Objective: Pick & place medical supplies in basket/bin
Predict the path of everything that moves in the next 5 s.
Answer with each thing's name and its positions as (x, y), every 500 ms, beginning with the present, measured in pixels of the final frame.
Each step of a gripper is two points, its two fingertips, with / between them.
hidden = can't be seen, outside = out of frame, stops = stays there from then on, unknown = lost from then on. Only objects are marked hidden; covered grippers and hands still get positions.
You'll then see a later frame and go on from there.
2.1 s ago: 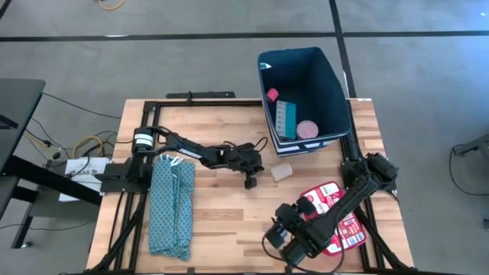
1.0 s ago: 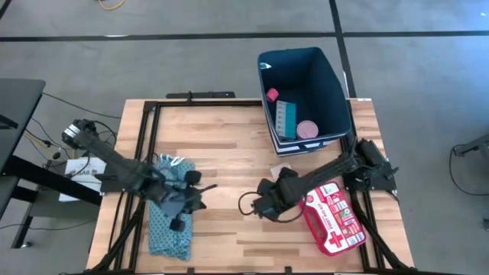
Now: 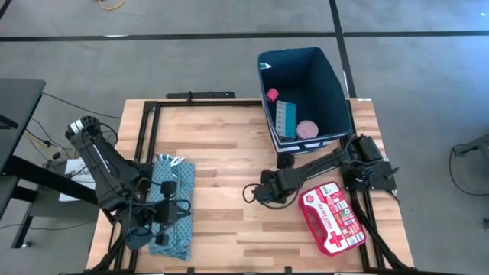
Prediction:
white gauze roll: hidden hidden hidden hidden hidden (271, 114) hidden hidden hidden (277, 102) (277, 102)
robot's left gripper: (191, 213)/(191, 213) (191, 214)/(191, 214) (190, 213)/(190, 213) (190, 213)/(190, 213) (190, 212)/(190, 212) (190, 212)/(190, 212) (188, 208)/(188, 208) (188, 208)/(188, 208) (189, 206)/(189, 206) (190, 204)/(190, 204) (190, 199)/(190, 199)
robot's right gripper: (279, 179)/(281, 168) (278, 176)/(279, 165) (278, 181)/(281, 170) (273, 190)/(275, 185) (251, 179)/(254, 174) (274, 100)/(280, 96) (282, 96)/(289, 93) (286, 95)/(297, 88) (282, 111)/(293, 102) (277, 177)/(286, 164) (303, 208)/(314, 199)

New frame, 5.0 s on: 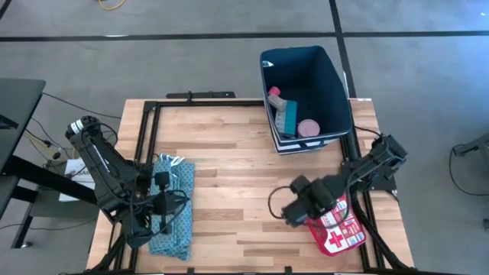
red first aid kit: (332, 218) (332, 218) (332, 216) (327, 216) (300, 215) (254, 187) (256, 138) (299, 73) (304, 83) (299, 97) (296, 102)
robot's left gripper: (190, 199)/(190, 199) (187, 187)/(187, 187) (187, 186)/(187, 186) (187, 186)/(187, 186) (187, 186)/(187, 186) (187, 186)/(187, 186) (187, 186)/(187, 186) (187, 186)/(187, 186) (187, 188)/(187, 188) (191, 194)/(191, 194) (192, 195)/(192, 195)
robot's right gripper: (303, 208)/(314, 199) (312, 228)/(325, 223) (308, 233)/(320, 227) (306, 238)/(314, 232) (286, 241)/(288, 239) (244, 223)/(246, 220) (250, 169)/(252, 165) (279, 96)/(282, 95) (282, 93)/(284, 93) (278, 109)/(281, 108) (273, 109)/(279, 107)

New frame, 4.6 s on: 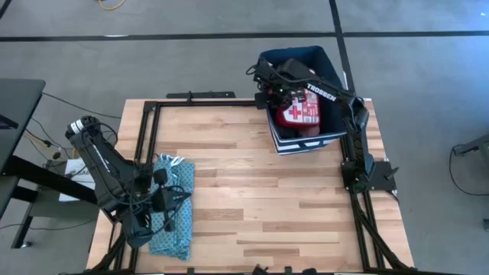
robot's left gripper: (191, 194)/(191, 194) (192, 195)/(192, 195) (192, 195)/(192, 195) (186, 179)/(186, 179) (172, 176)/(172, 176) (173, 176)/(173, 176) (177, 195)/(177, 195) (198, 202)/(198, 202) (192, 176)/(192, 176) (187, 171)/(187, 171) (193, 164)/(193, 164)
robot's right gripper: (278, 108)/(281, 108) (271, 111)/(279, 108) (266, 111)/(276, 107) (293, 111)/(302, 100) (307, 171)/(311, 158) (298, 197)/(296, 183) (293, 175)/(292, 163) (299, 182)/(297, 169) (305, 184)/(302, 171) (302, 176)/(302, 163) (323, 194)/(317, 181)

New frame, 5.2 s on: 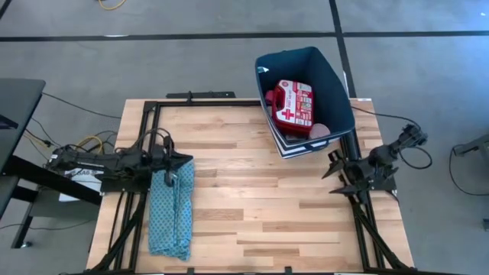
robot's right gripper: (329, 193)/(322, 179) (327, 191)/(320, 178) (317, 192)/(312, 180) stops

